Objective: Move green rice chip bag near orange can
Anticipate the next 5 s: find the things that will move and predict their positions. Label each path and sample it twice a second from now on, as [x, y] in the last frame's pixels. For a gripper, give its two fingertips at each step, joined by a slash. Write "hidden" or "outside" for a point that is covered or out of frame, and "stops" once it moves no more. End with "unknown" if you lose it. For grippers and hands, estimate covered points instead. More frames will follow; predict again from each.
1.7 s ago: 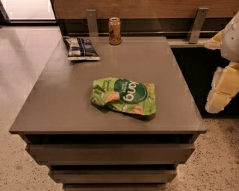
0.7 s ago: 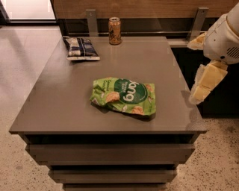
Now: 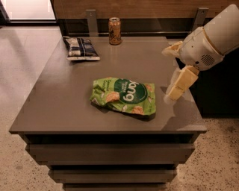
green rice chip bag: [124, 96] [124, 96] [124, 96] [124, 96] [124, 97] [122, 94] [121, 94] [121, 93] [123, 92] [126, 88] [131, 79]
robot gripper: [167, 101]/[162, 53] [160, 101]/[156, 53] [149, 101]/[146, 55] [140, 102]/[137, 58] [135, 106]/[133, 64] [128, 103]/[128, 73] [125, 102]/[127, 78] [125, 100]/[127, 79] [127, 96]/[130, 78] [130, 91]/[134, 76] [134, 81]/[140, 67]

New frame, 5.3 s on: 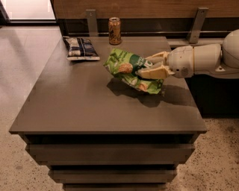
green rice chip bag: [134, 71] [135, 65] [136, 59] [139, 53] [146, 47] [147, 42] [146, 40] [147, 36] [146, 32] [146, 31] [145, 28]
robot gripper: [138, 73]/[144, 60] [139, 67]/[145, 54] [140, 61]/[146, 48] [142, 55]/[148, 42] [147, 48]/[153, 37] [147, 44]/[153, 34] [146, 42]/[153, 32] [146, 38]/[153, 29] [146, 35]/[153, 26] [145, 32]/[152, 24] [143, 30]/[150, 23]

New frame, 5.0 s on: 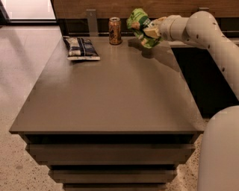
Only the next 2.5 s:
green rice chip bag: [145, 28] [144, 28] [143, 27] [144, 30] [150, 41] [149, 41]
robot gripper: [143, 30]/[150, 23] [143, 30]/[150, 22] [142, 29]/[149, 22] [140, 31]/[152, 20] [134, 38]/[159, 15] [134, 40]/[162, 13]

